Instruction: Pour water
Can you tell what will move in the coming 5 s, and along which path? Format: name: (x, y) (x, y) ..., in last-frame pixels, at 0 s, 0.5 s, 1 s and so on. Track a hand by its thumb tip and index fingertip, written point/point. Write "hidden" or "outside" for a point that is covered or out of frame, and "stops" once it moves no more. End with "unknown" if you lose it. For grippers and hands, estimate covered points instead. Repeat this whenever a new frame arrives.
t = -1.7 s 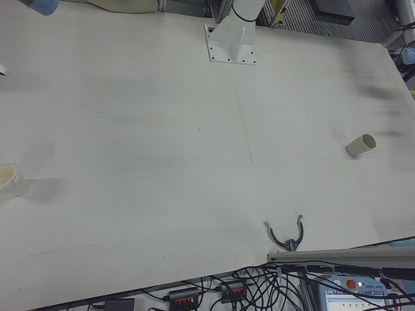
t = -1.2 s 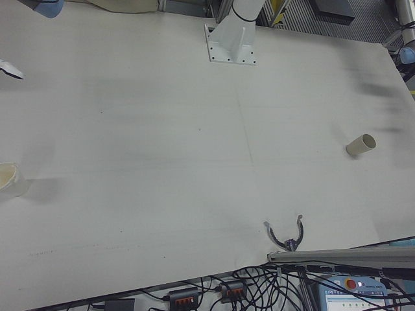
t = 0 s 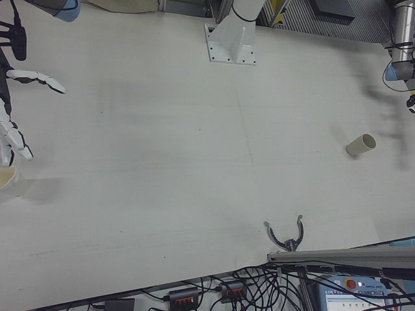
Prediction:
beige cylindrical cup: (361, 144) (361, 144) (361, 144) (361, 144) (361, 144) (361, 144) (361, 144) (359, 140) (350, 133) (339, 131) (339, 131)
left robot hand: (65, 91)/(31, 158) (65, 91)/(27, 159) (64, 90)/(23, 161) (62, 91)/(16, 163) (57, 93)/(4, 166) (42, 91)/(3, 164) (26, 90)/(1, 163) (16, 89)/(0, 162) outside outside outside
right robot hand: outside outside outside (363, 129)/(384, 167) (355, 132)/(374, 170) (353, 134)/(370, 162) (351, 135)/(366, 154) (348, 134)/(362, 146) (339, 127)/(352, 139) (327, 124)/(341, 136) (327, 124)/(341, 137)

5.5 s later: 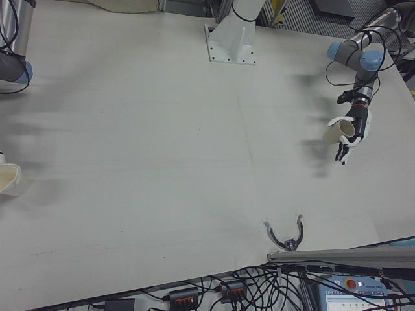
beige cylindrical cup: (339, 132) (336, 131) (333, 131) (314, 130) (279, 128) (274, 126) (287, 124) (302, 123) (320, 125) (338, 127) (351, 132)
white paper cup stack: (10, 180) (16, 179) (22, 178) (67, 148) (156, 87) (175, 55) (153, 41) (137, 32) hidden hidden hidden
left robot hand: (4, 159)/(0, 193) (15, 160)/(15, 192) (25, 161)/(30, 192) (76, 132)/(91, 164) (171, 70)/(204, 107) (192, 39)/(228, 78) (169, 26)/(200, 65) (153, 18)/(180, 57) outside outside outside
right robot hand: (327, 125)/(341, 137) (325, 124)/(338, 137) (323, 124)/(335, 136) (304, 122)/(315, 135) (268, 119)/(276, 134) (262, 117)/(271, 132) (275, 114)/(286, 129) (290, 113)/(303, 128) (310, 116)/(322, 130) (329, 119)/(342, 132) (342, 125)/(355, 138)

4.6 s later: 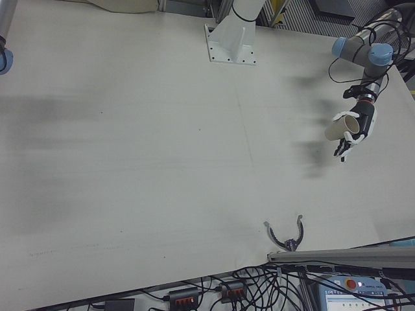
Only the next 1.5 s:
beige cylindrical cup: (342, 128) (354, 133) (366, 139) (372, 142)
right robot hand: (333, 120)/(346, 133) (344, 126)/(357, 139) (356, 132)/(369, 145) (362, 135)/(375, 148)

